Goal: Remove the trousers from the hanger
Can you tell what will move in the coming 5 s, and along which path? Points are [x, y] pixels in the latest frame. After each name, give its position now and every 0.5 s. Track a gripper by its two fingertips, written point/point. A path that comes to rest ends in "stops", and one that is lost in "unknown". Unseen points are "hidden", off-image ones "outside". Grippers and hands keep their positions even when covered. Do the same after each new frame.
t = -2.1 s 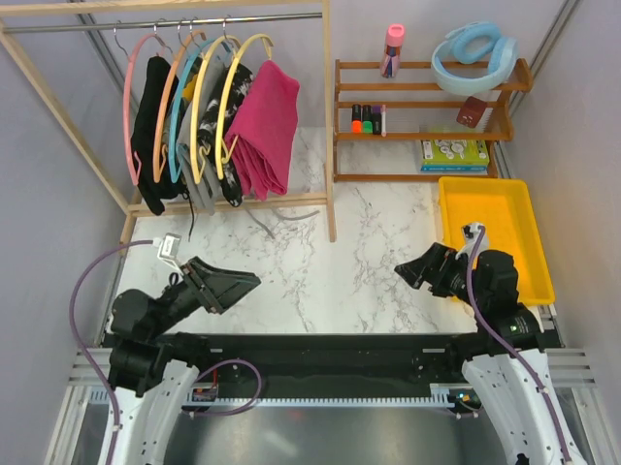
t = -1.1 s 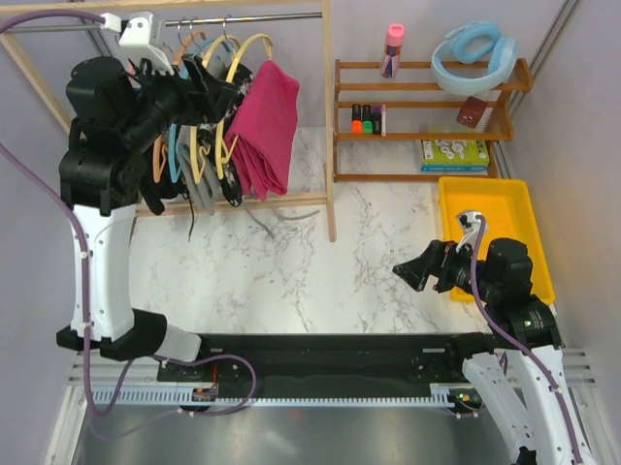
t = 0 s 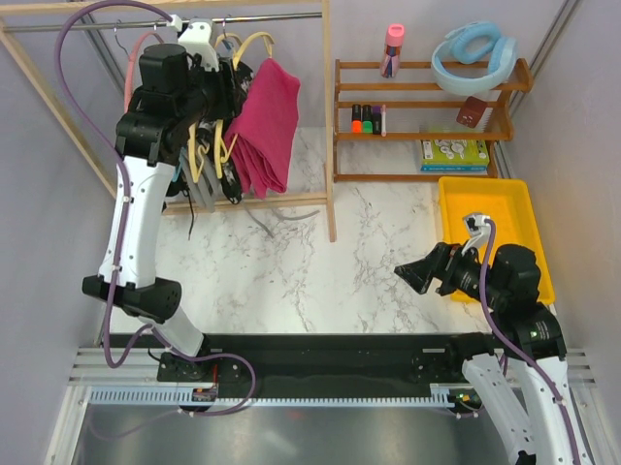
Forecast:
pink trousers: [265, 127] [268, 127] [267, 130] [262, 134] [266, 168] [297, 233] [298, 238] [289, 240] [296, 251] [306, 262] [308, 267]
yellow hanger: [240, 98] [243, 98] [242, 102] [233, 109] [236, 147] [262, 207] [269, 215] [263, 218] [270, 224] [278, 232] [281, 239]
robot's left gripper: [226, 94]/[245, 95] [239, 94]/[241, 95] [241, 97]/[243, 97] [226, 103]/[229, 103] [226, 145]/[228, 146] [247, 214]/[249, 215] [260, 225]/[261, 226] [261, 228]/[262, 229] [264, 238]/[264, 239] [264, 254]/[264, 256] [266, 260]/[266, 261]
robot's right gripper: [397, 268]/[419, 264] [398, 270]/[421, 265] [399, 269]/[421, 265] [399, 270]/[421, 265] [393, 265]/[414, 261] [381, 233]/[393, 231] [328, 262]/[342, 252] [305, 264]/[326, 248] [314, 209]/[340, 187] [341, 212]/[366, 177] [330, 217]/[337, 183]

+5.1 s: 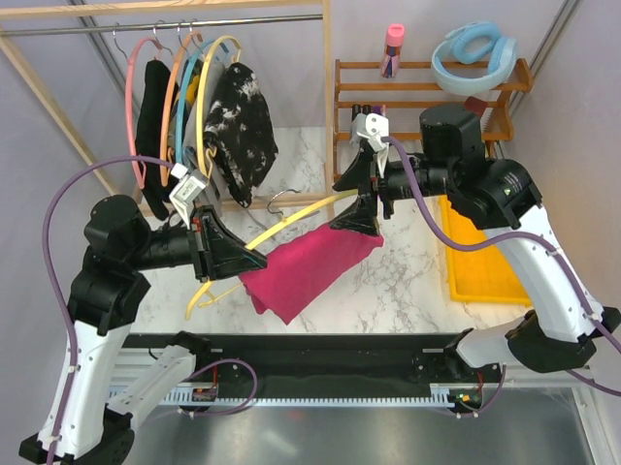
pink trousers: [309, 268] [316, 293] [323, 320] [317, 297] [301, 272] [286, 279] [293, 286] [312, 305] [311, 313] [304, 315] [299, 306]
yellow hanger: [281, 240] [289, 255] [301, 268] [307, 244] [299, 230] [287, 237] [290, 242] [299, 252] [294, 260] [284, 266] [277, 261]
robot's left gripper: [266, 259]/[266, 261] [266, 265]/[266, 267] [269, 234]/[273, 248] [258, 213]/[264, 214] [253, 201]/[248, 183] [259, 194]/[255, 174] [264, 179]/[267, 175] [277, 219]/[276, 244] [282, 221]/[280, 245] [282, 244]/[280, 252] [276, 243]/[276, 244]
robot's right gripper: [331, 225]/[334, 189] [313, 233]/[311, 218] [319, 255]/[320, 252] [336, 235]/[338, 232] [327, 228]/[328, 225] [298, 241]/[299, 238] [305, 234]/[306, 231] [324, 249]/[326, 246] [326, 267]/[327, 264] [308, 258]/[308, 255] [303, 243]/[305, 236]

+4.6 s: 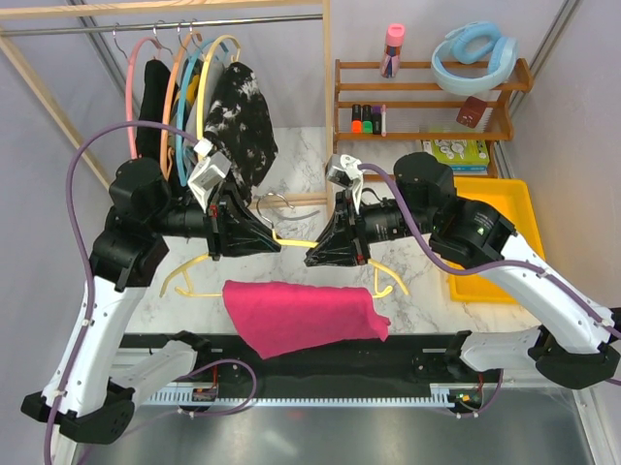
pink trousers: [303, 315] [297, 304] [293, 295] [291, 290] [292, 287] [296, 288] [299, 287] [299, 286] [301, 285] [302, 275] [300, 273]
yellow hanger: [283, 266] [275, 260] [269, 254] [269, 249] [272, 245] [274, 243] [277, 241] [278, 240] [281, 240] stops
robot's left gripper: [281, 245]/[281, 245] [275, 242]/[275, 243] [271, 231]/[271, 232] [269, 225]/[270, 226] [271, 223]/[271, 224] [270, 219]/[271, 220] [271, 221]/[271, 221] [274, 218]/[274, 219] [279, 219]/[279, 219] stops
robot's right gripper: [307, 258]/[307, 255] [301, 245]/[305, 231] [349, 220]/[376, 194] [357, 274]/[377, 254] [338, 269]/[351, 253] [351, 261]/[373, 239] [343, 253]/[348, 246] [347, 253]/[349, 251] [339, 252]/[339, 252] [331, 226]/[331, 226] [329, 210]/[329, 210]

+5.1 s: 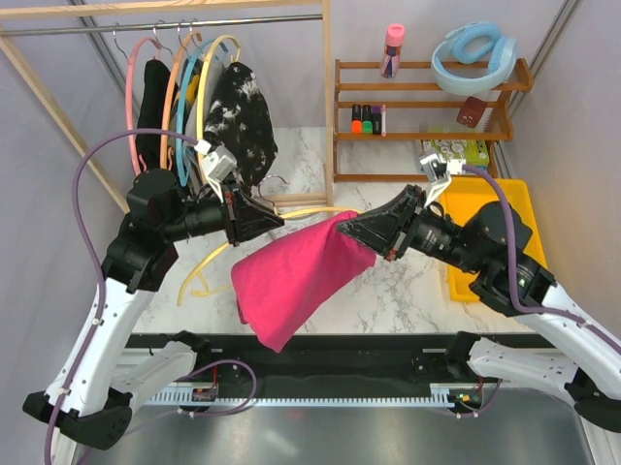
pink trousers: [300, 274] [298, 285] [292, 277] [301, 274] [307, 291] [310, 280] [310, 278] [314, 275] [321, 274] stops
yellow hanger: [284, 238] [276, 247] [282, 240] [286, 236] [289, 243] [291, 231] [293, 228] [296, 225] [299, 223] [300, 234] [303, 234]
robot's left gripper: [283, 219]/[283, 219] [277, 225]/[278, 226] [280, 222]/[280, 223] [278, 218]/[278, 219] [272, 222]/[272, 223] [271, 210]/[271, 211] [275, 206]/[274, 207] [276, 205]/[276, 206] [279, 203]/[279, 203] [273, 214]/[272, 215] [276, 215]/[276, 215]
robot's right gripper: [339, 221]/[339, 221] [320, 221]/[320, 221] [330, 250]/[337, 244] [361, 261]/[385, 244] [379, 288]/[397, 269] [369, 309]/[377, 291] [360, 313]/[364, 297] [351, 297]/[352, 290] [363, 288]/[367, 263] [360, 271]/[363, 261] [360, 276]/[369, 248]

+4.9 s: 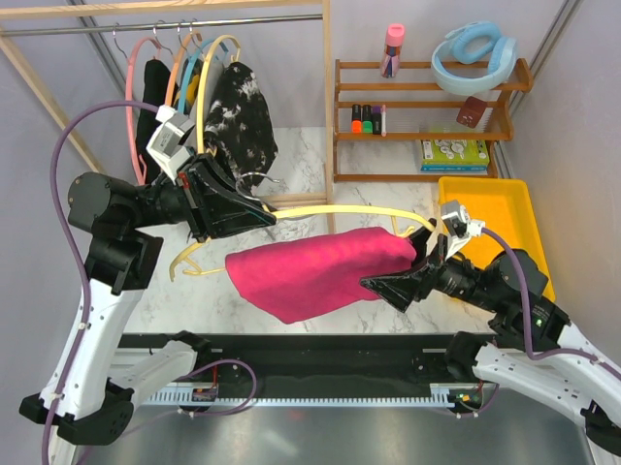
pink trousers: [320, 272] [317, 283] [313, 284] [307, 259] [338, 230] [401, 228] [455, 214] [454, 215] [455, 209] [500, 198] [515, 184]
yellow hanger: [303, 234] [301, 231] [297, 229] [287, 226] [278, 224] [268, 226] [256, 225] [256, 227] stops
robot's left gripper: [276, 215]/[276, 215] [277, 215]/[276, 215] [287, 208]/[287, 208] [298, 210]/[299, 210] [298, 200]/[298, 200] [286, 202]/[287, 203] [272, 198]/[272, 199] [271, 200]/[272, 200] [268, 203]/[268, 203] stops
robot's right gripper: [360, 277]/[369, 249] [353, 268]/[353, 267] [346, 265]/[346, 265] [331, 219]/[331, 219] [366, 193]/[366, 193] [445, 143]/[446, 142] [459, 173]/[459, 173] [476, 143]/[476, 143] [491, 128]/[492, 128] [563, 111]/[563, 111] [547, 116]/[548, 116]

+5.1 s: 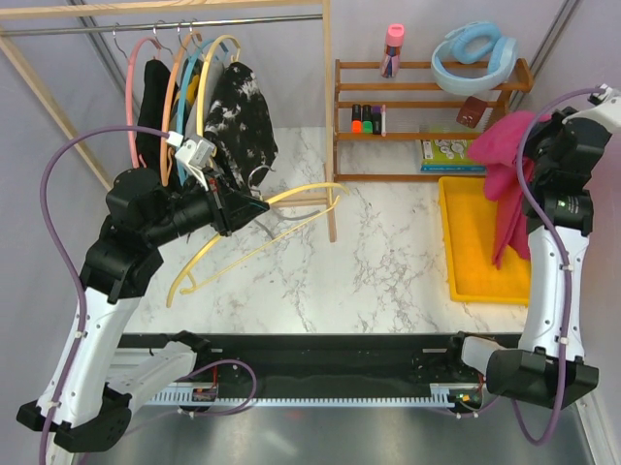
pink trousers: [516, 182] [504, 220] [495, 241] stops
yellow hanger: [255, 230] [256, 233] [257, 237] [258, 239] [256, 240] [244, 204] [243, 138] [253, 109] [255, 100] [258, 91] [260, 85]
robot's left gripper: [267, 204]/[268, 204] [268, 207]/[268, 207] [270, 211]/[270, 212] [270, 216]/[270, 216] [269, 219]/[269, 219] [253, 168]/[253, 168] [248, 95]/[249, 95] [255, 66]/[256, 66] [263, 59]/[264, 59] [256, 53]/[257, 53] [259, 45]/[260, 45]
robot's right gripper: [541, 126]/[542, 126] [550, 198]/[550, 198] [511, 253]/[512, 255] [507, 212]/[529, 241] [499, 216]/[530, 242] [378, 232]/[415, 232] [354, 254]/[389, 248] [374, 242]/[409, 241] [381, 239]/[417, 239] stops

